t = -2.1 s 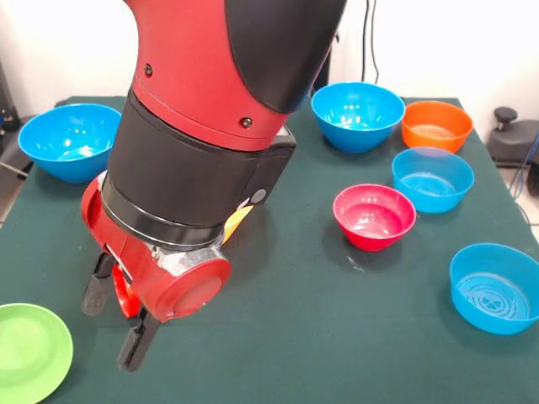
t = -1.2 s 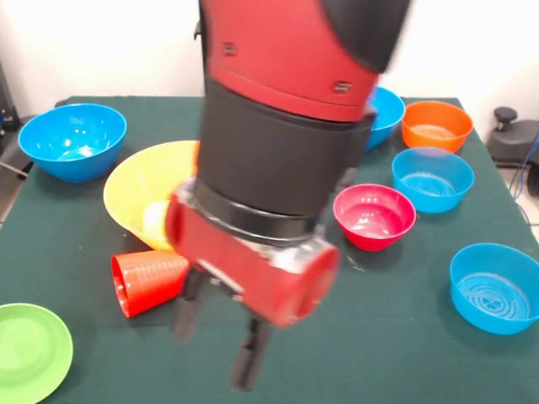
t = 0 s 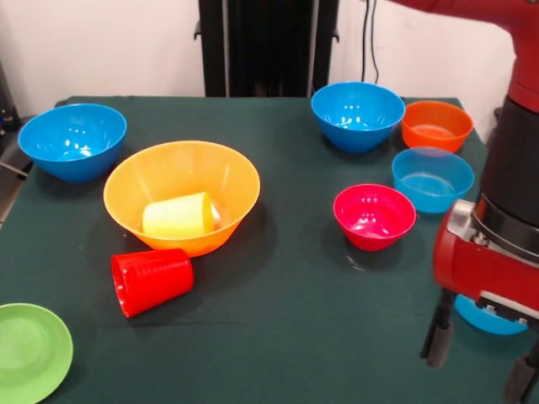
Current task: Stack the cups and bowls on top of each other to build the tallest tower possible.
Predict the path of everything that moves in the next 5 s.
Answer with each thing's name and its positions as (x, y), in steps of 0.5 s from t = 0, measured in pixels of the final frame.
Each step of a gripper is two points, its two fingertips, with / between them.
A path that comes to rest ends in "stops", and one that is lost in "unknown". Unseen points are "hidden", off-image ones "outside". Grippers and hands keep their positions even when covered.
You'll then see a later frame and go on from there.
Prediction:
robot gripper: (435, 363)/(514, 401) (466, 343)/(528, 378) (506, 308)/(537, 340) outside outside (442, 216)/(514, 246) (417, 210)/(486, 238) (397, 211)/(464, 239) (387, 225)/(453, 255) (392, 254)/(456, 285) (408, 270)/(471, 300)

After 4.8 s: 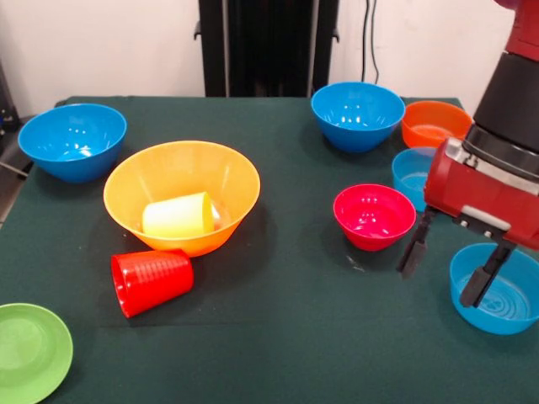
robot gripper: (405, 274)/(468, 304) (413, 264)/(476, 294) (439, 246)/(502, 275) (480, 219)/(537, 247) (477, 204)/(534, 230) (437, 202)/(508, 226) (401, 202)/(468, 227) (365, 203)/(428, 231) (347, 207)/(408, 238) (372, 226)/(437, 252) (386, 238)/(454, 261)

